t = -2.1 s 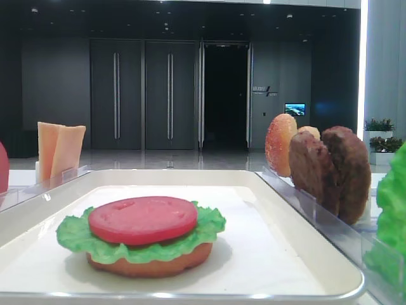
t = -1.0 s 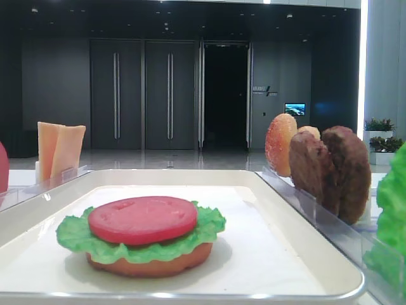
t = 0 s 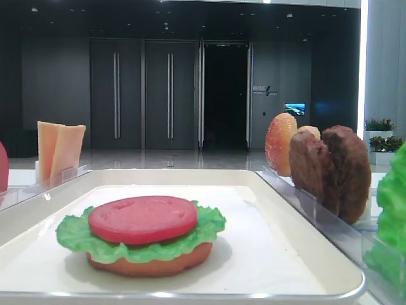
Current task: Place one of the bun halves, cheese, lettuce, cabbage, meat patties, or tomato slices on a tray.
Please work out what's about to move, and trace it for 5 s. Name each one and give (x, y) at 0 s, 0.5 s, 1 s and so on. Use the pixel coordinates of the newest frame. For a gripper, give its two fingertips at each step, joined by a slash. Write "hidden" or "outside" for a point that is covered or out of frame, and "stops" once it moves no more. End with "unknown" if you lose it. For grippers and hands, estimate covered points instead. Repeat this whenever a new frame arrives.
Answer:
robot's right gripper: outside outside outside (389, 37)/outside (327, 52)/(378, 55) (281, 85)/(334, 88) (272, 111)/(326, 113) (250, 118)/(299, 123) (254, 138)/(303, 141) stops

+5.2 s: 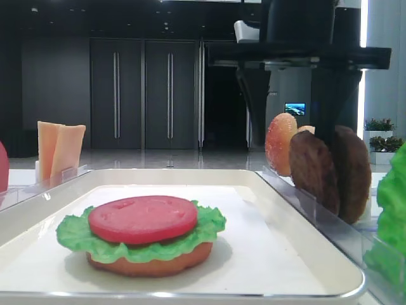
brown meat patty: (315, 175) (315, 175) (318, 175) (321, 176) (321, 134) (296, 87) (210, 56) (126, 77) (121, 107) (123, 146) (124, 172)
robot's right gripper: (257, 151)/(306, 152) (275, 172)/(315, 169) (301, 170)/(314, 169) (302, 170)/(316, 168) (306, 139)/(321, 138) (290, 81)/(306, 83) (198, 32)/(214, 38) (119, 64)/(136, 77) (133, 71)/(145, 86) (126, 134)/(139, 147) (126, 158)/(139, 171)

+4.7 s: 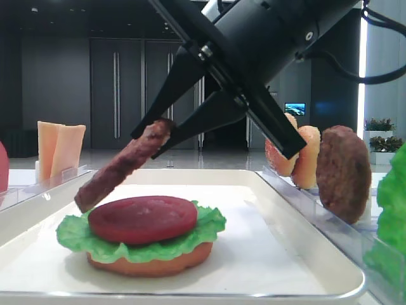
brown meat patty: (124, 165) (124, 176) (124, 177) (127, 179) (132, 185) (131, 182) (135, 191) (140, 202) (141, 206) stops
robot's right gripper: (126, 148)/(139, 161) (126, 158)/(139, 171) (127, 159)/(140, 172) (122, 155)/(145, 177) (117, 154)/(154, 188) (127, 141)/(164, 173) (159, 144)/(197, 169) (181, 105)/(218, 125) (248, 81)/(284, 92) (360, 80)/(399, 84) outside

